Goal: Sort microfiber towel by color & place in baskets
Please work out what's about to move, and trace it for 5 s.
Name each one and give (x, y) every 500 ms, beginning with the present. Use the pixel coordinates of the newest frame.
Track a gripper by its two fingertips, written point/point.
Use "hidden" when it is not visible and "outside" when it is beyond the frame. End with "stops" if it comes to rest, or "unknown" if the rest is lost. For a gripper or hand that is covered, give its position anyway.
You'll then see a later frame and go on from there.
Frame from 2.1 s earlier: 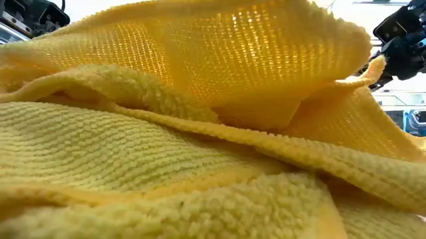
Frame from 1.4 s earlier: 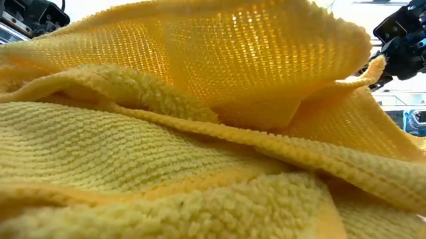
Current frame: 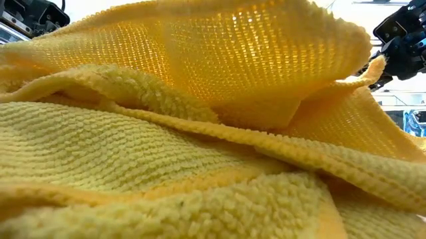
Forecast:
robot's right gripper: (350, 73)/(350, 73) (350, 73)/(350, 73) (349, 71)/(349, 71) (340, 52)/(340, 52) outside (254, 10)/(254, 10) (221, 56)/(227, 59) (208, 102)/(221, 104) (210, 126)/(221, 125) (214, 108)/(215, 108) (230, 38)/(230, 38)

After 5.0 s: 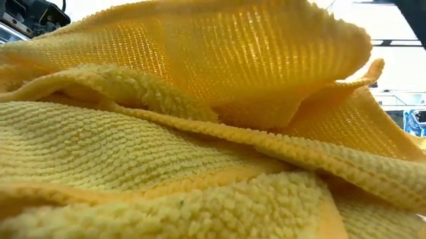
yellow microfiber towel: hidden (293, 46) (363, 23) (382, 71) (403, 119) (409, 129) stops
robot's right gripper: (230, 38)/(230, 38) outside outside (356, 34)/(356, 34) (336, 91)/(336, 91) (352, 133)/(352, 133) (352, 137)/(359, 139) (339, 86)/(353, 95) (346, 51)/(353, 56) (353, 49)/(354, 50) (349, 50)/(349, 50)

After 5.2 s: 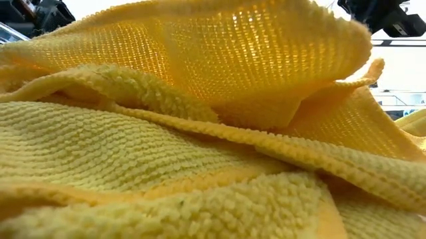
robot's left gripper: (108, 45)/(101, 34) (127, 29)/(123, 18) (178, 26)/(176, 14) (191, 77)/(189, 70) (158, 142)/(154, 141) (158, 164)/(158, 164) (189, 47)/(189, 47) outside outside outside outside
robot's right gripper: (346, 50)/(346, 50) (350, 53)/(350, 53) (359, 30)/(359, 30) (374, 12)/(374, 12) (379, 23)/(379, 23) (378, 23)/(378, 23) (375, 23)/(375, 23) (374, 23)/(374, 23) (371, 24)/(371, 24) stops

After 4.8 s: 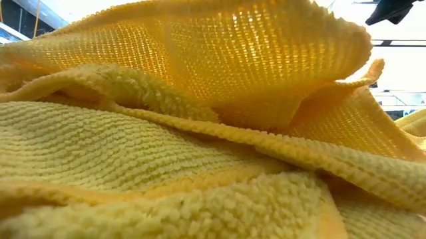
robot's right gripper: (368, 24)/(368, 24) (369, 24)/(369, 24) (369, 24)/(369, 24) (368, 24)/(368, 24) (368, 24)/(368, 24) (368, 24)/(368, 24) (368, 24)/(368, 24) (363, 21)/(363, 21) outside outside (216, 54)/(221, 57)

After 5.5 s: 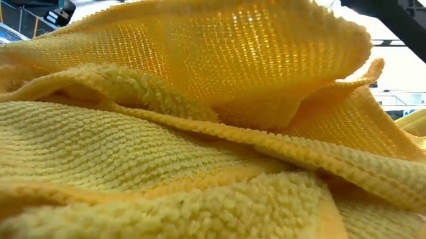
yellow microfiber towel: hidden hidden hidden hidden hidden (310, 37) (395, 90) (401, 121) (403, 123) stops
robot's left gripper: (61, 3)/(61, 3) (61, 3)/(61, 3) (61, 3)/(61, 3) (61, 3)/(61, 3) outside outside (84, 1)/(84, 1) (91, 14)/(91, 14) (92, 21)/(92, 21) stops
robot's right gripper: (213, 123)/(220, 119) (209, 161)/(213, 157) (207, 153)/(208, 153) (200, 72)/(200, 72) (246, 7)/(246, 7) (303, 3)/(303, 3) (366, 59)/(366, 59) (388, 116)/(388, 116) (396, 121)/(388, 122) (379, 87)/(370, 93) (391, 138)/(387, 138)

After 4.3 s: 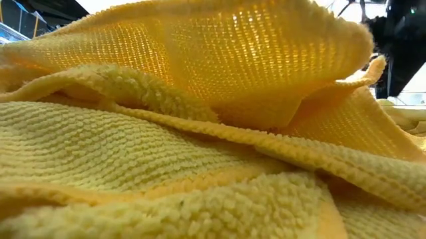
robot's left gripper: (93, 21)/(93, 21) (93, 20)/(93, 20) (93, 20)/(93, 20) (108, 6)/(108, 6) (180, 9)/(180, 9) (238, 28)/(240, 25) (220, 94)/(230, 91) (213, 133)/(222, 133) (209, 148)/(211, 148) (207, 107)/(207, 107) (178, 30)/(179, 30)
robot's right gripper: (390, 97)/(379, 102) (380, 116)/(375, 117) (395, 152)/(391, 152) (382, 100)/(380, 106) (378, 70)/(378, 71) (368, 72)/(368, 72) (369, 77)/(369, 77) (362, 77)/(363, 78) (360, 78)/(360, 78) stops

